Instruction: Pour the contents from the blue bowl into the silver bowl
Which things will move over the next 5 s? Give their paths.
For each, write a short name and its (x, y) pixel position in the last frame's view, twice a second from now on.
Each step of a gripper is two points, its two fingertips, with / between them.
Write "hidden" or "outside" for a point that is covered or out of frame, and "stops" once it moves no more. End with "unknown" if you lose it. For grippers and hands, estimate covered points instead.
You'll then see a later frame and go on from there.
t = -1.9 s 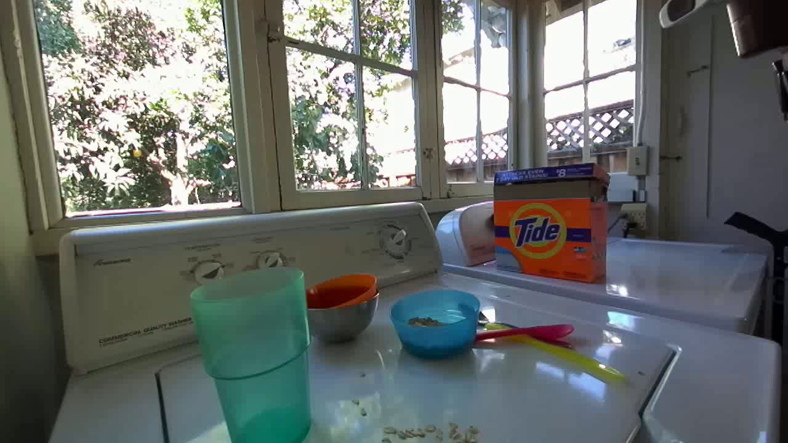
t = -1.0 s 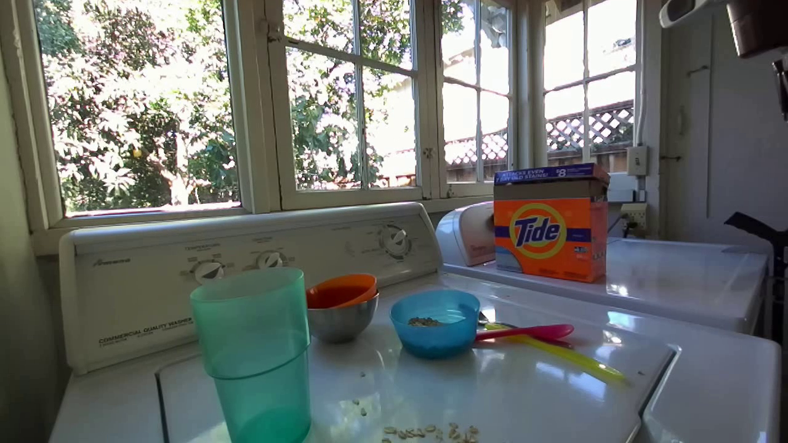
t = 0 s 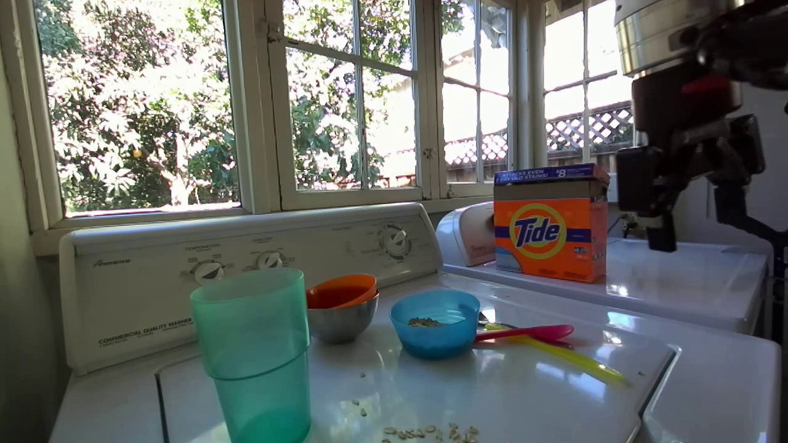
blue plastic bowl: (435, 324) (435, 324) (435, 324) (435, 324) (435, 324) (435, 324) (432, 316) (430, 308) (433, 291) (441, 271) (442, 269)
beige cereal pieces: (428, 329) (428, 329) (428, 329) (428, 329) (428, 329) (428, 329) (428, 323) (427, 317) (432, 299) (439, 275) (440, 275)
gripper: (733, 223)/(669, 250) (624, 240)/(556, 258) (606, 247)/(540, 265) (572, 285)/(505, 297) (538, 282)/(472, 290) (509, 303)/(447, 305) (483, 310)/(455, 310) (468, 301)/(466, 301) (475, 280)/(473, 280) (477, 256)/(475, 256) (485, 266)/(483, 266)

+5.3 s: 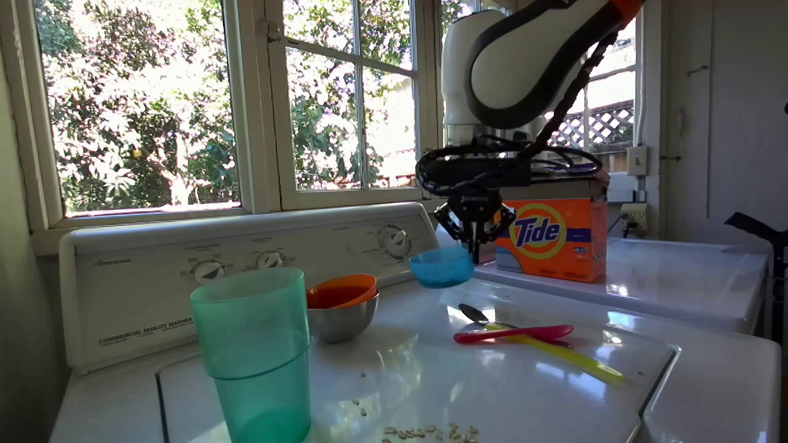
blue plastic bowl: (442, 267) (429, 257) (402, 237) (386, 223) (386, 237) (379, 241) (355, 238) (339, 235) (341, 233) (347, 232) (345, 228)
beige cereal pieces: (441, 274) (429, 265) (402, 243) (386, 225) (384, 236) (377, 239) (355, 239) (339, 238) stops
gripper: (476, 260)/(474, 260) (472, 255)/(470, 255) (438, 225)/(436, 225) (427, 200)/(425, 201) (420, 217)/(418, 218) (414, 218)/(412, 219) (386, 215)/(384, 216) (366, 207)/(364, 208) (363, 190)/(361, 191) (364, 194)/(362, 195) (355, 190)/(354, 192)

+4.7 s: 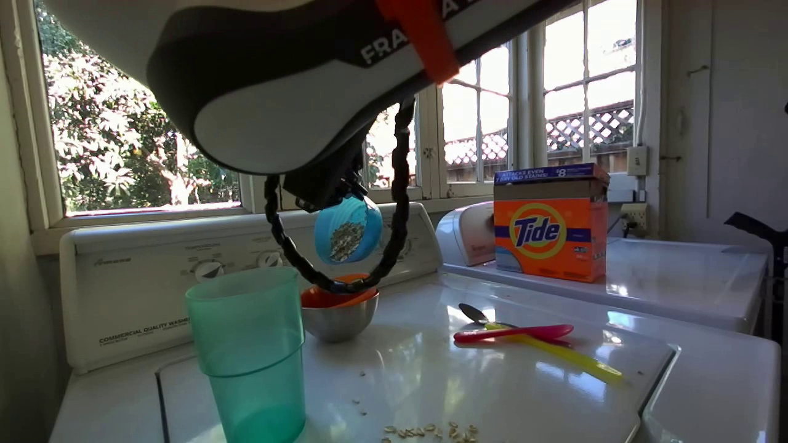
blue plastic bowl: (348, 230) (343, 226) (351, 220) (359, 225) (350, 229) (334, 233) (331, 234) (320, 233) (318, 234) (331, 230) (334, 225)
beige cereal pieces: (346, 240) (340, 244) (347, 242) (357, 247) (350, 249) (335, 252) (332, 252) (322, 252) (322, 253) (334, 251) (336, 252)
gripper: (361, 191)/(360, 192) (349, 183)/(348, 185) (351, 175)/(351, 177) (361, 182)/(361, 184) (348, 190)/(348, 192) (337, 195)/(337, 197) (337, 194)/(337, 196) (329, 193)/(329, 195) (313, 189)/(313, 191) stops

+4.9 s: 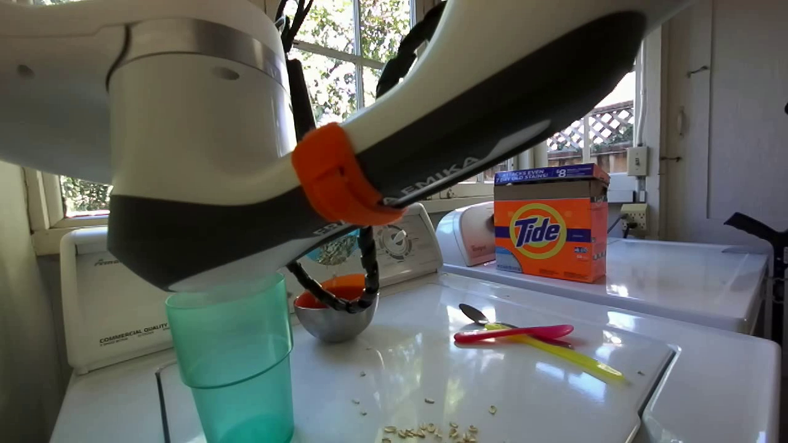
blue plastic bowl: (334, 225) (334, 222) (335, 221) (326, 219) (317, 218) (316, 214) (322, 215) (329, 221) (328, 225) (319, 225) (316, 221)
beige cereal pieces: (336, 251) (336, 260) (330, 283) (327, 299) (325, 306) hidden hidden hidden hidden hidden hidden
gripper: (319, 187)/(319, 189) (317, 191)/(318, 193) (312, 189)/(313, 191) (305, 184)/(306, 186) (298, 185)/(299, 186) (289, 178)/(291, 180) (291, 182)/(292, 184) (296, 200)/(298, 202) (295, 205)/(296, 207) (281, 202)/(283, 203) (281, 199)/(283, 200)

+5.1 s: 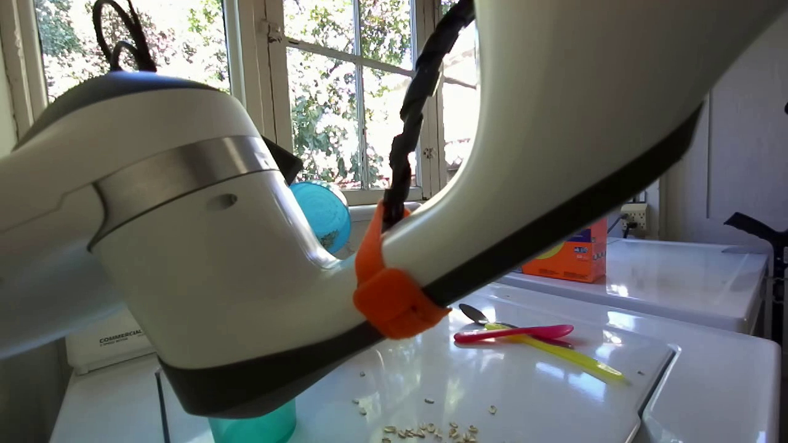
blue plastic bowl: (315, 219) (305, 211) (332, 208) (362, 205) (376, 188) (385, 164) (432, 162) (497, 185) (479, 214) (435, 220) (428, 233)
gripper: (278, 196)/(279, 197) (261, 191)/(264, 192) (274, 186)/(276, 187) (327, 177)/(329, 178) (365, 157)/(366, 159) (377, 111)/(377, 113) (416, 116)/(416, 118) (495, 146)/(495, 148) (487, 178)/(486, 180) (453, 191)/(452, 193) (438, 201)/(436, 202)

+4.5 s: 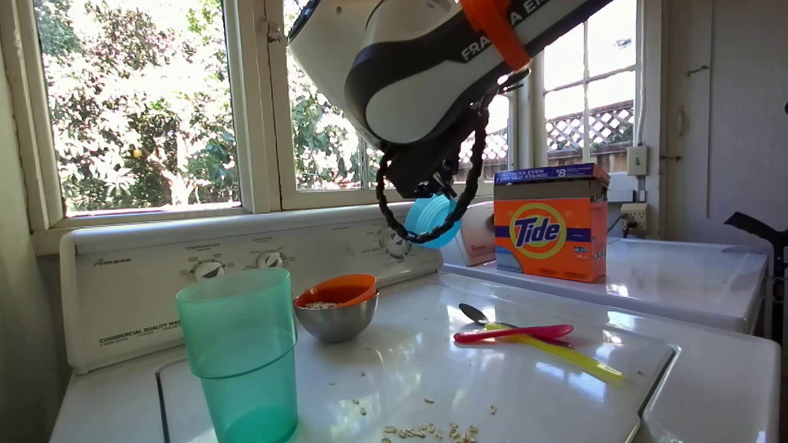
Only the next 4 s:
blue plastic bowl: (433, 220) (427, 234) (421, 247) (425, 254) (428, 261) (437, 276) (444, 287) stops
gripper: (452, 193)/(450, 194) (437, 201)/(436, 202) (449, 226)/(447, 227) (449, 243)/(448, 243) (457, 258)/(456, 257) (469, 266)/(467, 266) (478, 279)/(476, 279) (489, 284)/(469, 283) (491, 242)/(445, 245)

